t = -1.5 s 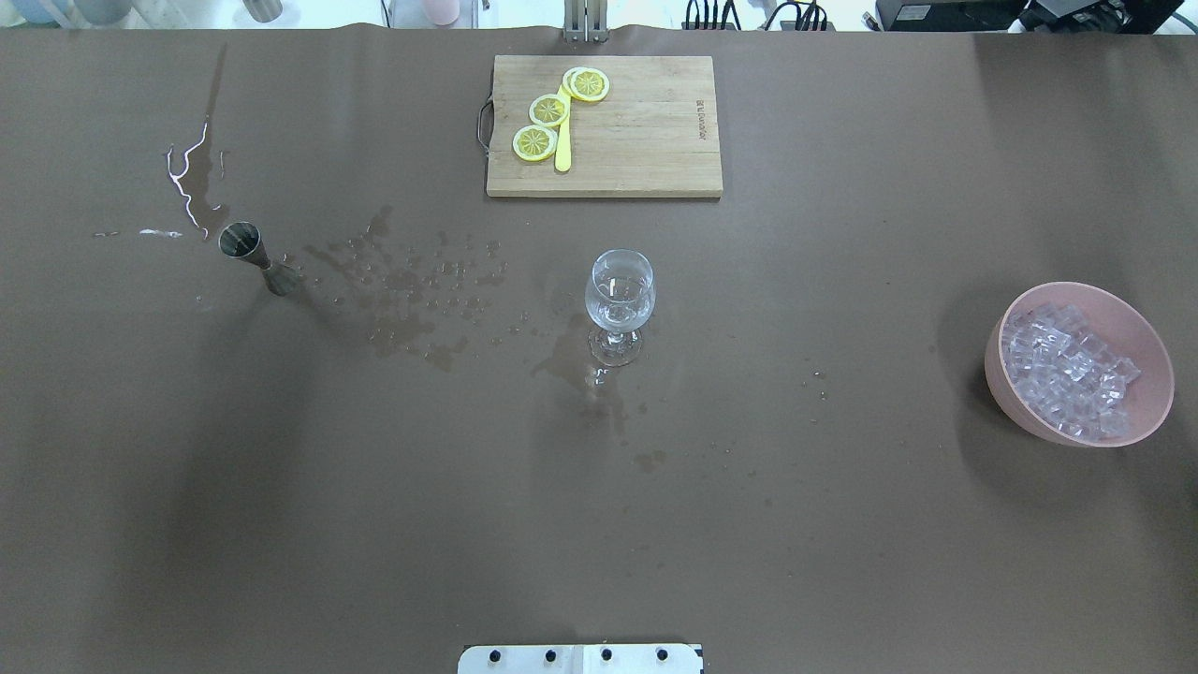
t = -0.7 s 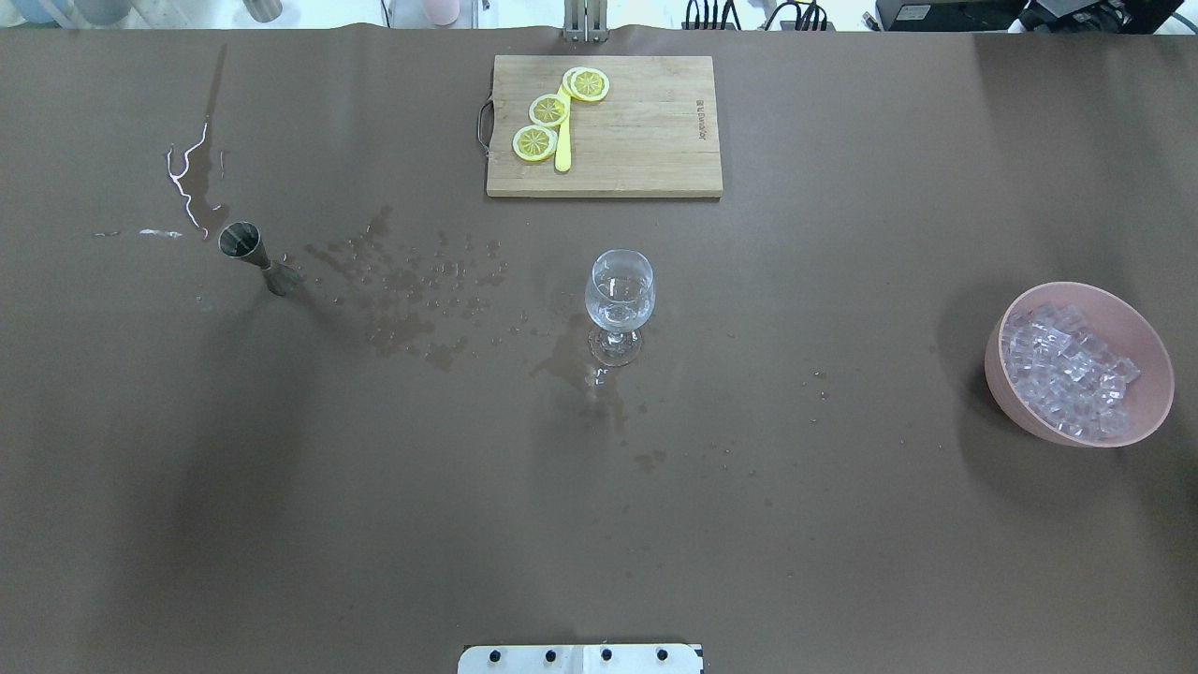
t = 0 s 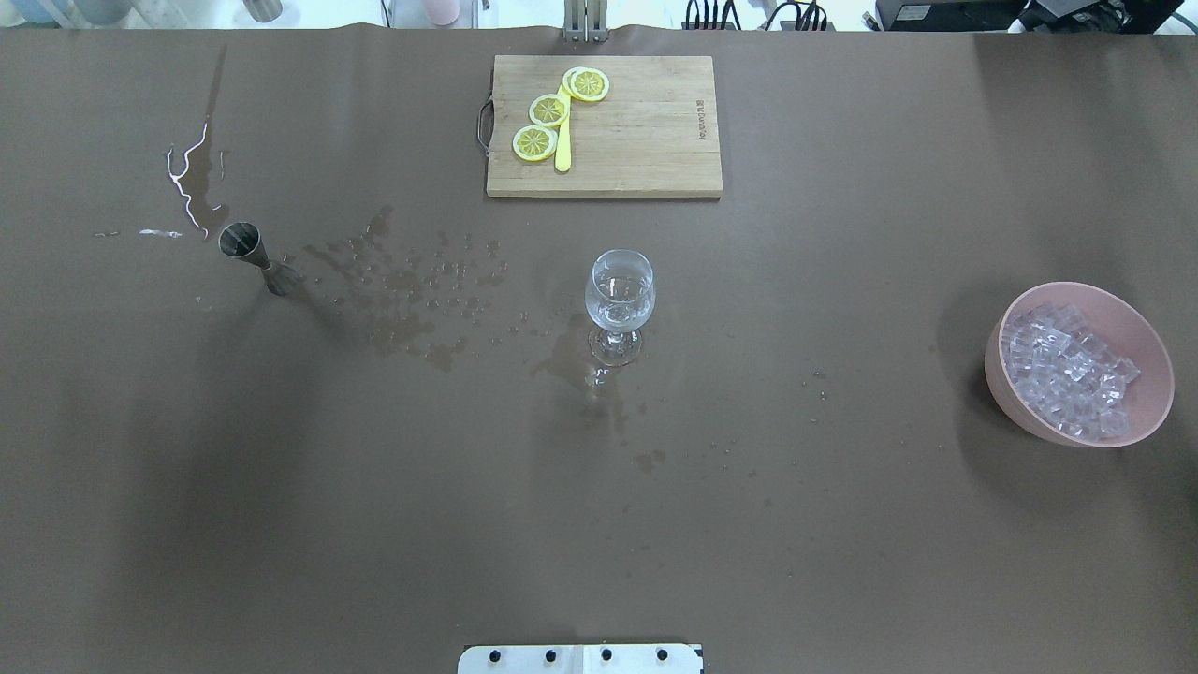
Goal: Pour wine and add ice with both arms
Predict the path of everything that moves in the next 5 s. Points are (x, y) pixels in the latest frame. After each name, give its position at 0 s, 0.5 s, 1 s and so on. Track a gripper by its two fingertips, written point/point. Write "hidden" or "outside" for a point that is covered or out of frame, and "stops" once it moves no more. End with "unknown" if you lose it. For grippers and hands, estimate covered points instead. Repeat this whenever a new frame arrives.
robot's left gripper: outside outside outside outside/(94, 214) (113, 286)/(205, 263) (157, 319)/(242, 294) (171, 322)/(249, 295) (187, 317)/(262, 290) (215, 314)/(287, 289) (235, 312)/(305, 289) (220, 290)/(290, 268)

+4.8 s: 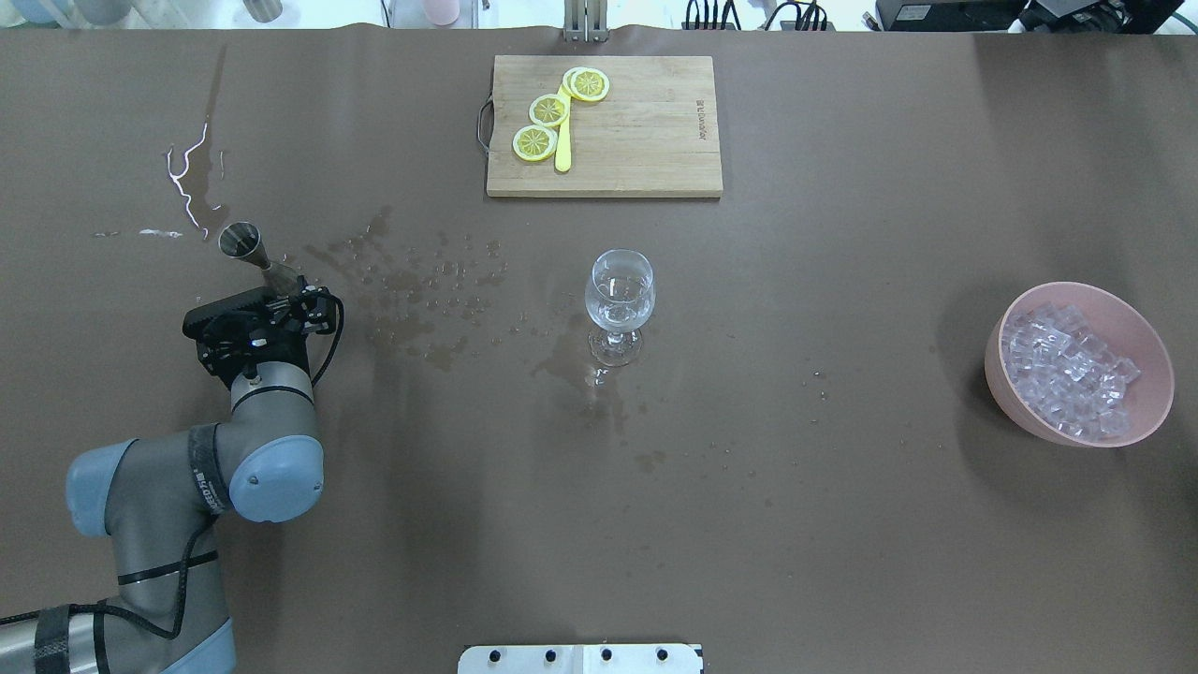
steel jigger: (256, 258) (256, 258) (256, 258) (258, 258) (264, 251) (271, 231) (291, 193) (345, 190) (424, 219) (504, 249) (534, 270)
robot's left gripper: (230, 304)/(300, 281) (216, 282)/(285, 261) (224, 275)/(291, 256) (228, 262)/(286, 246) (236, 253)/(279, 241) (268, 224)/(287, 219) (282, 179)/(301, 175) (360, 170)/(380, 170) (456, 199)/(476, 201) (507, 239)/(527, 243) (550, 271)/(569, 278)

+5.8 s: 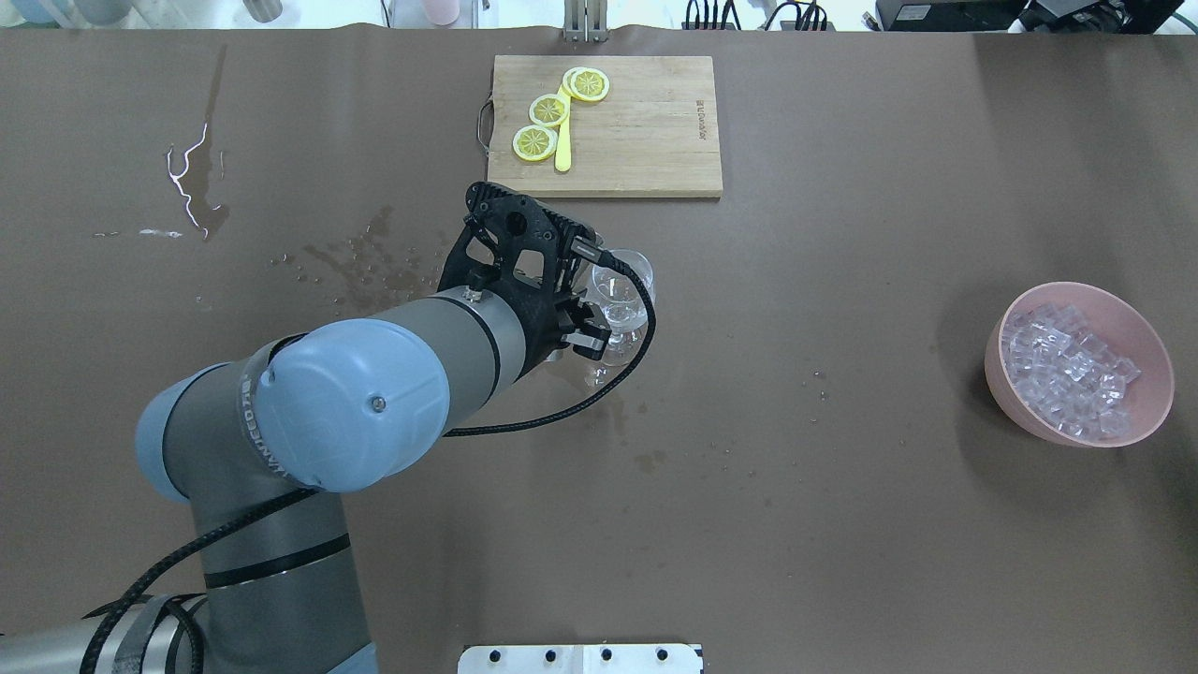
steel jigger: (567, 300) (567, 305) (567, 308) (569, 311) (571, 315) hidden hidden hidden hidden hidden (509, 269)
robot's left gripper: (561, 286)/(580, 294) (559, 290)/(577, 299) (557, 303)/(575, 311) (556, 315)/(574, 325) (564, 315)/(581, 325) (547, 312)/(564, 324) (550, 301)/(566, 315) (544, 287)/(560, 302) (537, 289)/(551, 304) (542, 273)/(558, 288) (500, 276)/(518, 288)

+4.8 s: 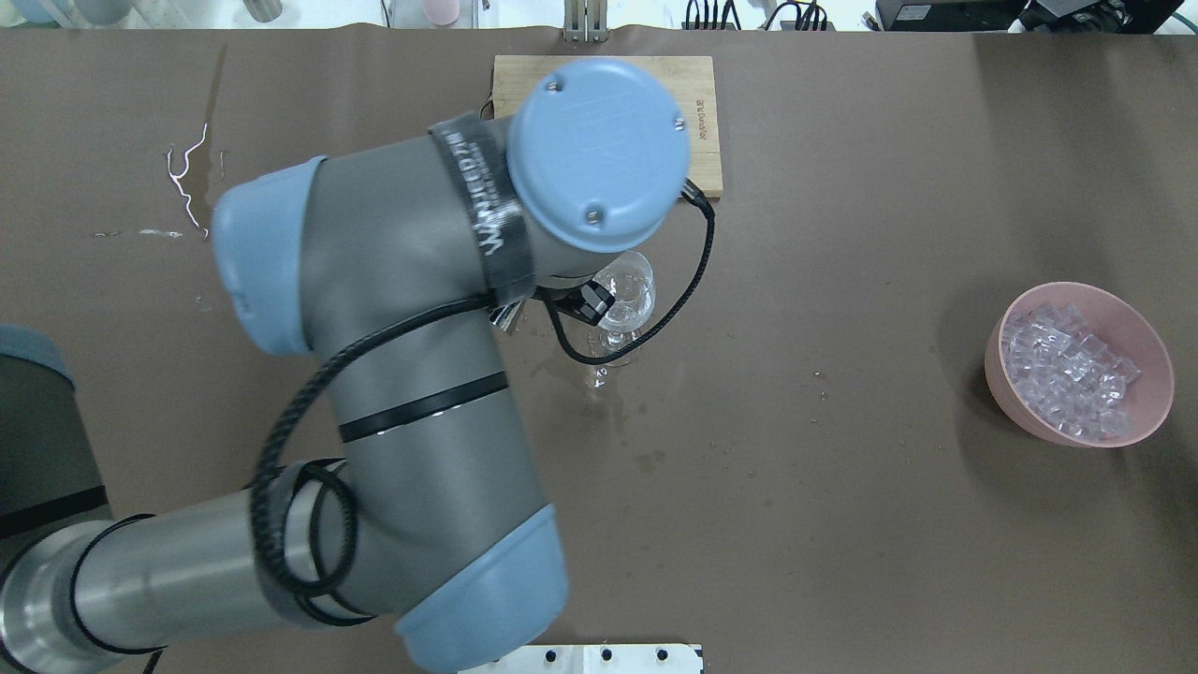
steel jigger: (535, 273) (472, 258) (390, 219) (341, 216) (321, 239) (306, 259) (285, 273) (273, 286) (273, 290) (276, 294) (279, 299)
robot's left gripper: (519, 272)/(535, 286) (479, 276)/(499, 284) (386, 217)/(408, 218) (318, 200)/(339, 196) (314, 241)/(332, 235) (315, 259)/(332, 252) (283, 268)/(299, 261) (270, 277)/(286, 270) (269, 279)/(284, 272) (268, 282)/(284, 275) (257, 287)/(292, 272)
robot's right gripper: outside outside outside outside outside (1137, 232)/outside (1101, 242)/(1166, 225) (1094, 247)/(1158, 230) stops

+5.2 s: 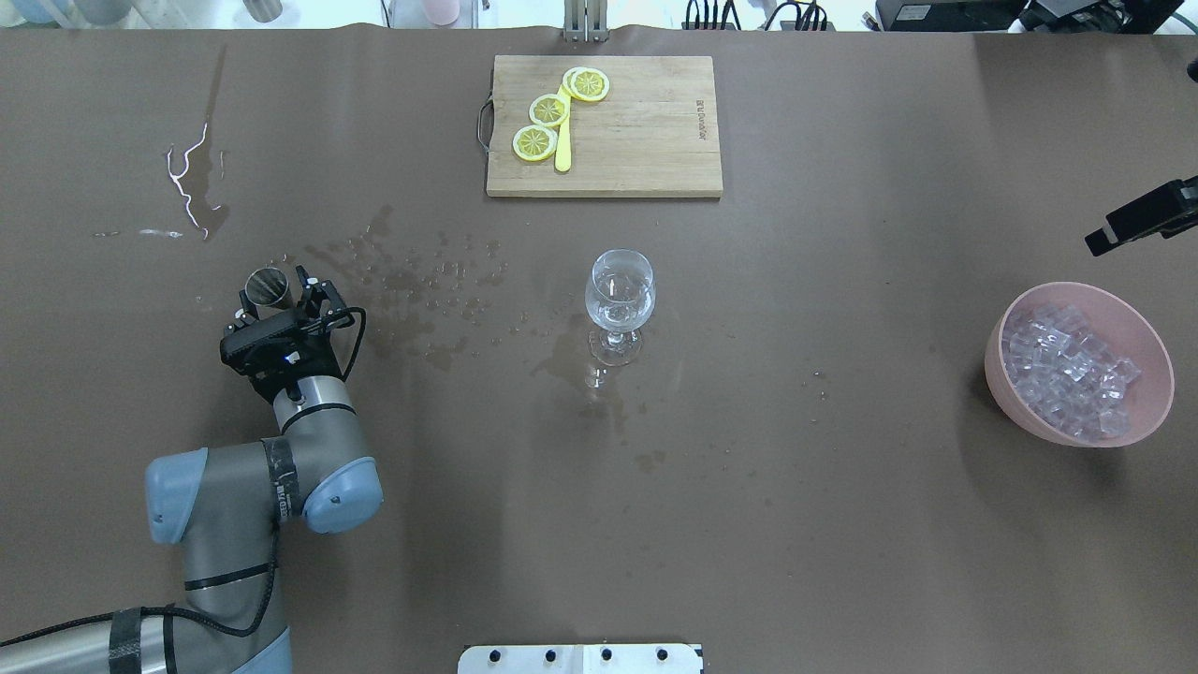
robot's left gripper: (251, 290)/(296, 271) (239, 299)/(308, 270) (218, 327)/(294, 299) (213, 324)/(302, 305) (191, 263)/(288, 259) (99, 150)/(204, 158) (72, 82)/(172, 80) (68, 73)/(165, 68) (55, 90)/(153, 83) (40, 92)/(140, 87) (29, 85)/(131, 82)
robot's right gripper: (1090, 249)/(1154, 232) (1090, 248)/(1154, 231) (1090, 249)/(1154, 232) (1088, 247)/(1153, 230) (1074, 253)/(1140, 232) (1047, 298)/(1110, 264) (1044, 346)/(1102, 308) (1048, 366)/(1104, 328) (1055, 380)/(1111, 341) (1055, 382)/(1108, 346) (1058, 377)/(1089, 356)

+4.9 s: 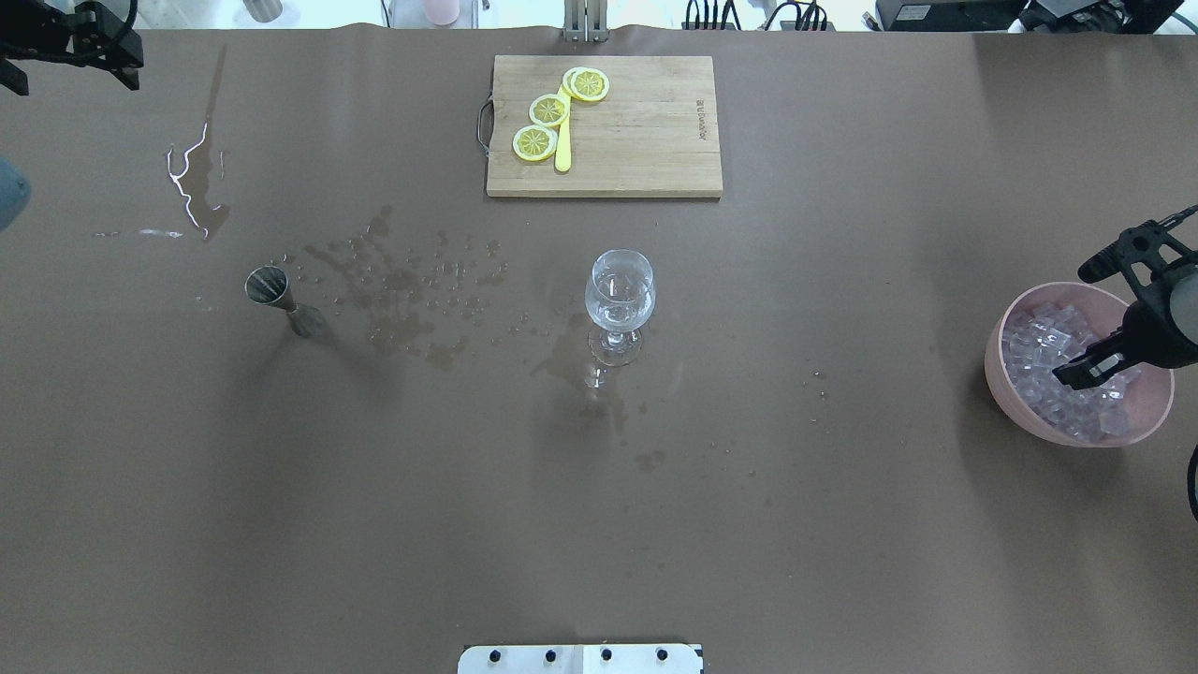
clear ice cube: (1067, 376) (1067, 376) (1039, 345) (992, 291) (944, 238) (814, 244) (704, 272) (647, 277) (632, 273) (627, 268) (622, 290)
robot's left gripper: (30, 86)/(131, 82) (28, 84)/(130, 81) (21, 81)/(124, 77) outside/(74, 57) outside outside outside outside stops
robot's right gripper: (1058, 378)/(1091, 355) (1060, 377)/(1088, 358) (1050, 365)/(1065, 355) (1036, 306)/(1053, 297) (943, 227)/(963, 224) (800, 236)/(822, 236) (685, 271)/(708, 272) (632, 271)/(655, 273) (618, 267)/(641, 269) (612, 262)/(636, 264) (590, 253)/(670, 260)

